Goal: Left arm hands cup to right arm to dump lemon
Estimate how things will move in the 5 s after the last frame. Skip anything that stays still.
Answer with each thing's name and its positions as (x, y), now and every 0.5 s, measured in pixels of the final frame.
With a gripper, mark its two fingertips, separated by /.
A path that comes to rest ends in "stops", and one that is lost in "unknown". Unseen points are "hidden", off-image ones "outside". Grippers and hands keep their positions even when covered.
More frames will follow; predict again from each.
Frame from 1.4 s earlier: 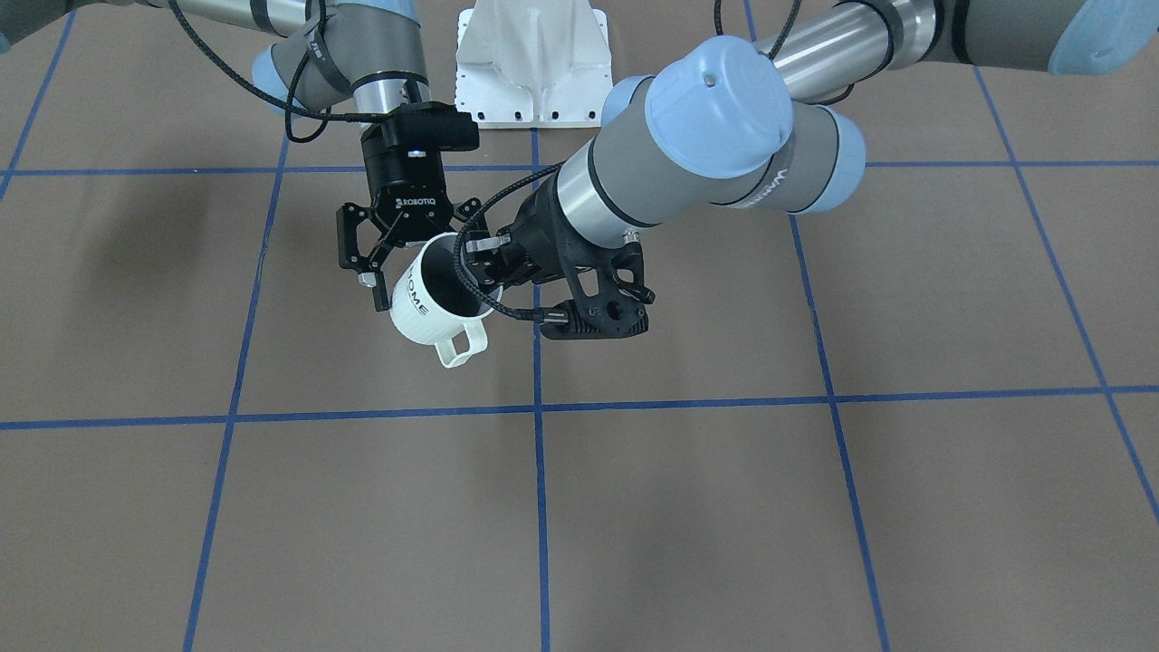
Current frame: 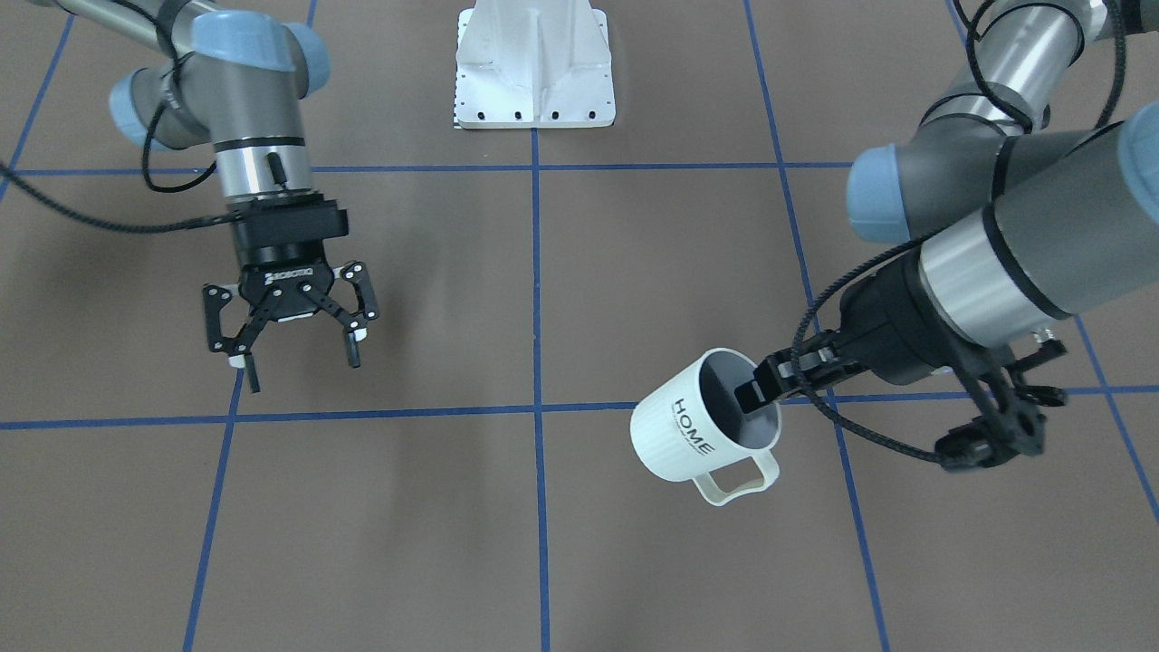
white HOME mug: (704, 424) (834, 434) (963, 445) (995, 397) (1004, 333) (996, 305) (978, 300) (960, 295) stops
robot's left gripper: (740, 399)/(736, 400) (872, 449)/(869, 450) (1005, 446)/(1001, 447) (1058, 368)/(1054, 369) (1049, 313)/(1045, 314) (1029, 284)/(1026, 284) (994, 277)/(991, 277) (994, 273)/(985, 274) (1006, 267)/(970, 272) (1055, 249)/(993, 250) outside/(1113, 244)
robot's right gripper: (355, 366)/(264, 388) (220, 401)/(119, 429) (160, 390)/(61, 414) (131, 366)/(37, 384) (127, 349)/(39, 365) (130, 345)/(42, 362) (127, 344)/(40, 361) (120, 339)/(35, 358) (112, 340)/(27, 359) (52, 337)/outside outside

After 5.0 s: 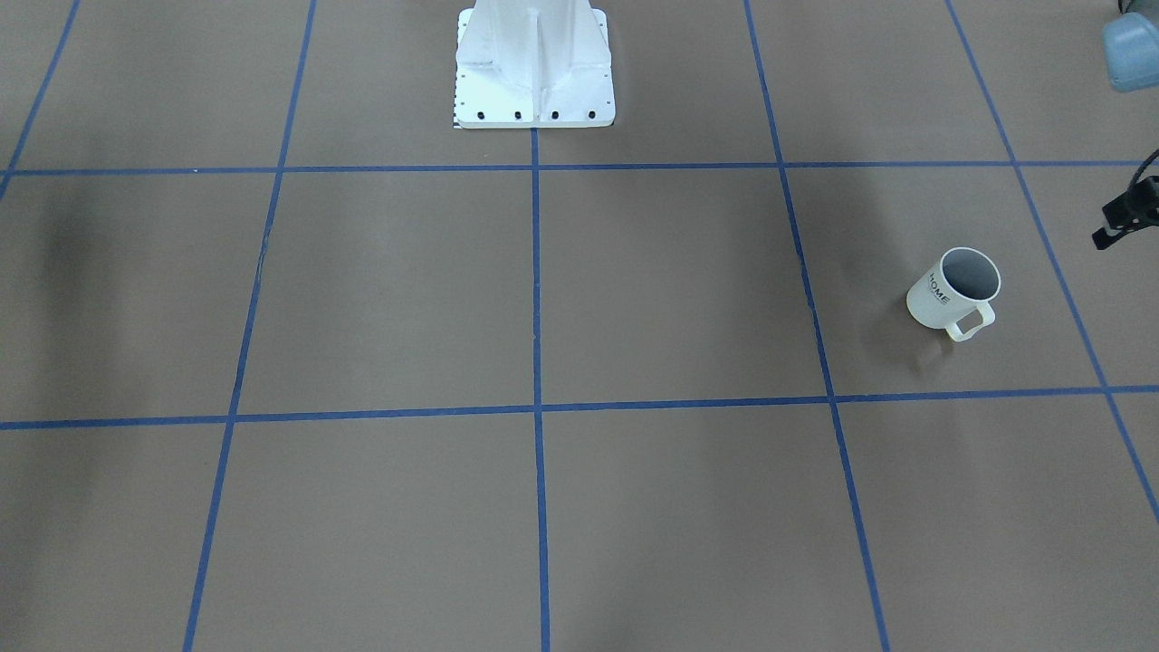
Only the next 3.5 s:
robot's left gripper: outside/(1100, 245) outside outside outside outside outside outside outside

